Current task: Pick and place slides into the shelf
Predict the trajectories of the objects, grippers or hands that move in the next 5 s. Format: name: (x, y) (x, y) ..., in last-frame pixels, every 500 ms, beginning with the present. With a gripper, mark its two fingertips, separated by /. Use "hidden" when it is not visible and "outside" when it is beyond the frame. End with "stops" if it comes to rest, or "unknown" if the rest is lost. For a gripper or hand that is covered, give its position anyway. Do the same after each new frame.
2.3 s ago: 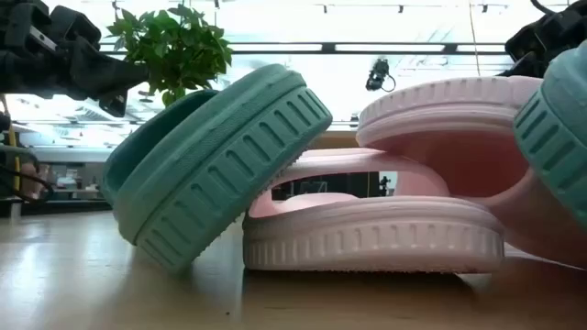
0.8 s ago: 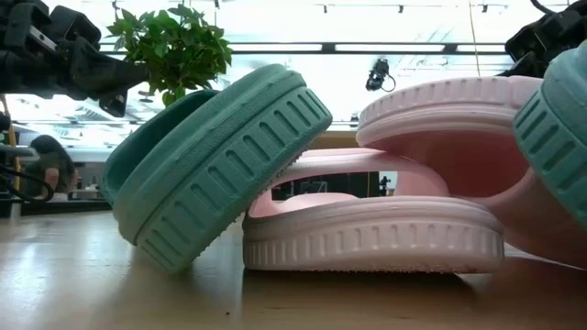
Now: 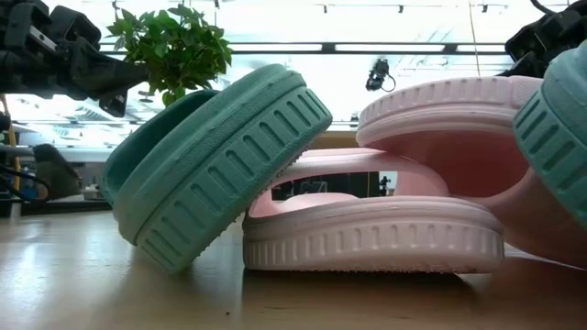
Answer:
robot's left gripper: (148, 77)/(146, 75) (148, 76)/(146, 75) (148, 77)/(146, 74) (148, 77)/(146, 74) (148, 77)/(146, 75) (148, 63)/(147, 60) (155, 71)/(154, 66) outside outside outside (198, 31)/(191, 3)
robot's right gripper: (464, 91)/(463, 93) (464, 91)/(463, 93) (464, 91)/(463, 93) (464, 91)/(463, 93) (464, 91)/(463, 93) (463, 86)/(462, 88) (456, 74)/(455, 76) outside outside outside outside

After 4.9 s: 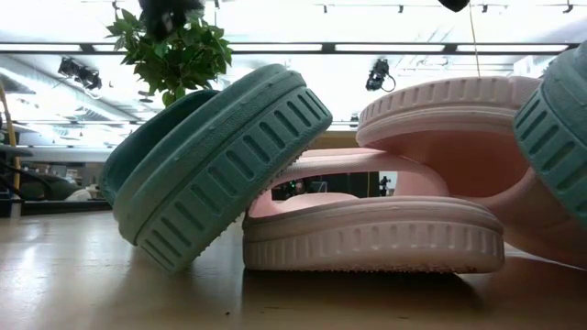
green slide sandal: (213, 165) (213, 165) (213, 165) (213, 170) (219, 177) (249, 191) (266, 197) (281, 109) (298, 32) (313, 15) (303, 51)
pink slide sandal: (369, 214) (369, 214) (369, 214) (373, 215) (379, 216) (383, 217) stops
robot's left gripper: (203, 9)/outside (176, 87)/(168, 53) (181, 144)/(171, 113) (192, 161)/(182, 130) (185, 155)/(173, 117) (174, 135)/(173, 132) (154, 107)/(154, 105) (189, 8)/(189, 7) outside outside (280, 11)/(280, 10)

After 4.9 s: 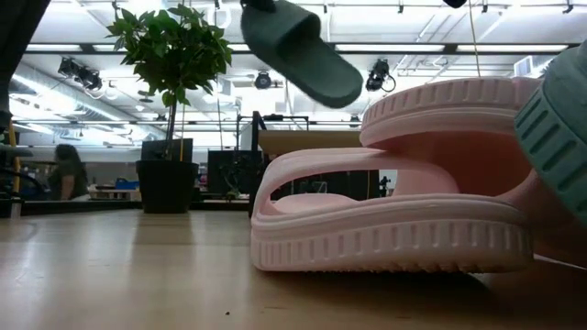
green slide sandal: (299, 51) (317, 49) (338, 16) (336, 15) (339, 26) (350, 40) (387, 62) (403, 71) (416, 73) (427, 75) hidden
robot's left gripper: (275, 13)/(275, 12) (293, 17)/(293, 16) outside outside outside (351, 18)/(351, 18) (389, 36)/(389, 36) (399, 50)/(399, 50) (406, 44)/(406, 44) (422, 61)/(422, 61) (417, 75)/(417, 75)

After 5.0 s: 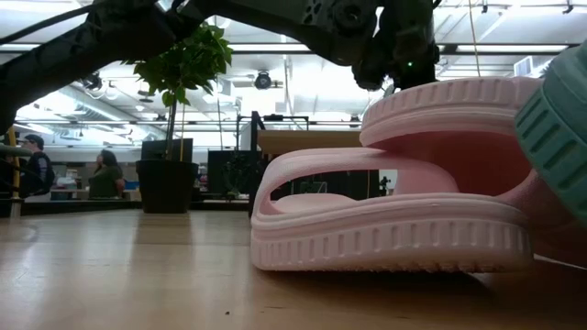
robot's left gripper: (417, 75)/(417, 75) (432, 71)/(432, 70) (433, 74)/(433, 73) (435, 76)/(435, 76) (435, 81)/(435, 80) (435, 85)/(435, 85) (435, 86)/(435, 85) (433, 91)/(433, 82) (434, 97)/(435, 78) (435, 99)/(434, 72) (441, 98)/(439, 68)

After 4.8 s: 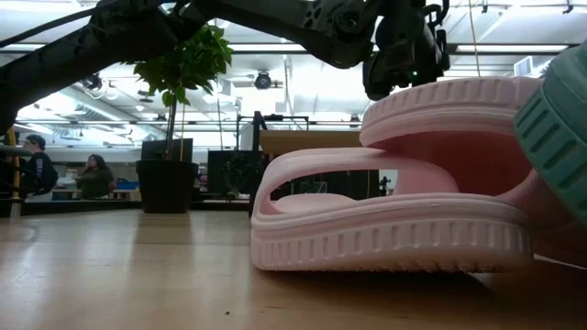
robot's left gripper: (438, 99)/(436, 69) (448, 97)/(444, 66) (455, 94)/(449, 67) (482, 82)/(477, 56) (540, 13)/outside outside outside outside outside (530, 75)/outside (477, 136)/outside

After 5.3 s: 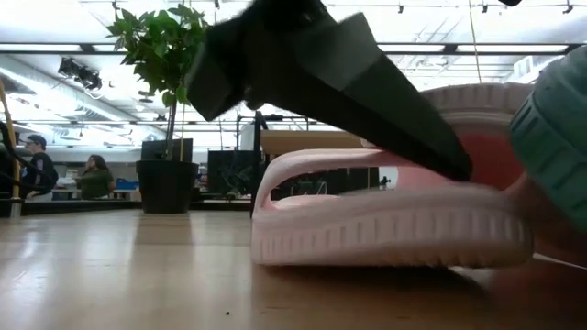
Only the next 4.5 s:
green slide sandal: (571, 140) (575, 140) hidden hidden hidden hidden (338, 24) (336, 32) (337, 45) (333, 47)
robot's left gripper: (472, 163)/outside outside outside outside outside outside outside (268, 18)/(268, 16) (282, 38)/(282, 37) (287, 26)/(284, 26)

